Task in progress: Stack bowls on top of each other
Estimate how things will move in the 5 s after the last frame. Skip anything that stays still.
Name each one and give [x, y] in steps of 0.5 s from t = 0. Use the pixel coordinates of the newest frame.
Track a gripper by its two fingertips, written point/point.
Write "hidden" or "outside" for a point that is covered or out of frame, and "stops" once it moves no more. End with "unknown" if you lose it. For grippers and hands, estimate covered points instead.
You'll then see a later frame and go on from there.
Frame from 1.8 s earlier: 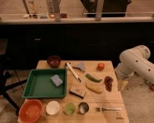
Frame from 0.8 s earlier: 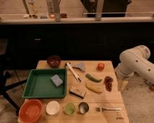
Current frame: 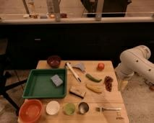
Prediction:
robot's right gripper: [119, 89]/[114, 72] [116, 87]/[105, 71] [111, 84]/[99, 70] [111, 84]/[98, 70] [104, 79]/[91, 66] [93, 73]/[79, 64] [90, 71]/[76, 63] [89, 71]/[75, 63] [82, 68]/[68, 61] [77, 65]/[63, 59] [73, 64]/[59, 58]

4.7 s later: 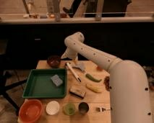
robot's right gripper: [75, 65]/[61, 59] [71, 64]/[58, 58] [68, 65]/[55, 59] [68, 65]/[54, 60] [67, 65]/[54, 60] [66, 65]/[53, 59] [65, 65]/[52, 59] [63, 66]/[51, 60] [63, 67]/[51, 61] [62, 68]/[53, 62] [59, 66]/[57, 65]

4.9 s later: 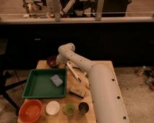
dark red bowl: [53, 61] [52, 62] [51, 60] [50, 58] [46, 58] [41, 61] [38, 66] [37, 72] [36, 76] [36, 76] [31, 81]
robot's right gripper: [60, 66]/[56, 64] [58, 65]/[57, 65] [58, 64]/[57, 63] [56, 60]/[55, 60] [53, 60]/[53, 59] [49, 62]/[48, 62] [47, 67]/[46, 67] [46, 71]/[45, 71] [46, 74]/[45, 74] [46, 74]/[45, 74] [43, 76]/[42, 76]

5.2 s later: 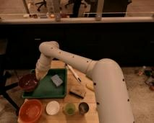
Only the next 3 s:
dark red bowl: [28, 83] [24, 89] [25, 95] [28, 99] [28, 101] [28, 103] [29, 104]
robot's right gripper: [39, 79]/[38, 79] [34, 85]/[33, 85] [36, 91]/[35, 91] [38, 95]/[37, 95] [38, 97]/[36, 97] [38, 99]/[37, 100] [39, 100]/[37, 101]

